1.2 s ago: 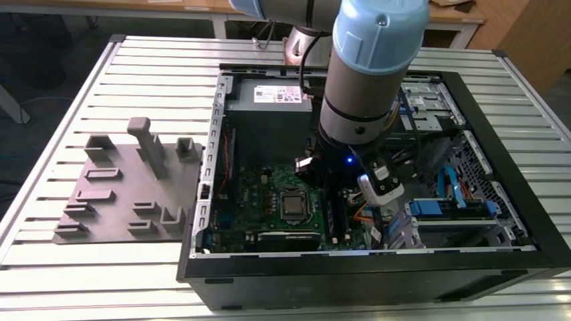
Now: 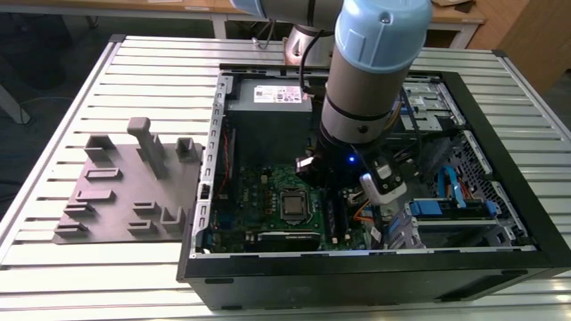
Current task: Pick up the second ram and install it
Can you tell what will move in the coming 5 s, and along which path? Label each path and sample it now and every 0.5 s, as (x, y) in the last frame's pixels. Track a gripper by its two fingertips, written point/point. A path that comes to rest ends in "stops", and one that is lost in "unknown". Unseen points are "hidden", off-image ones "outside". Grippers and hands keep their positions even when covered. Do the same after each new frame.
gripper: (332, 194)/(330, 194) (332, 194)/(330, 194) (332, 194)/(330, 194) (332, 195)/(330, 195) (332, 196)/(330, 196) (332, 196)/(330, 196) (333, 196)/(329, 196) (335, 193)/(328, 193) (337, 187)/(330, 187) (339, 180)/(333, 180) (338, 175)/(337, 175)

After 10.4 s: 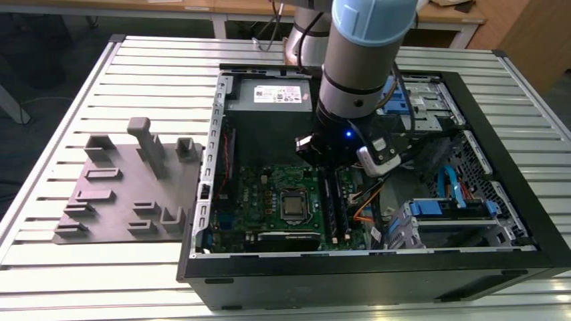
gripper: (329, 173)/(328, 173) (328, 173)/(328, 173) (329, 171)/(329, 171) (330, 178)/(330, 178) (331, 186)/(331, 186) (333, 196)/(332, 196) (334, 206)/(334, 206) (334, 212)/(334, 212) (334, 213)/(334, 213) (336, 209)/(335, 209) (336, 200)/(336, 200)

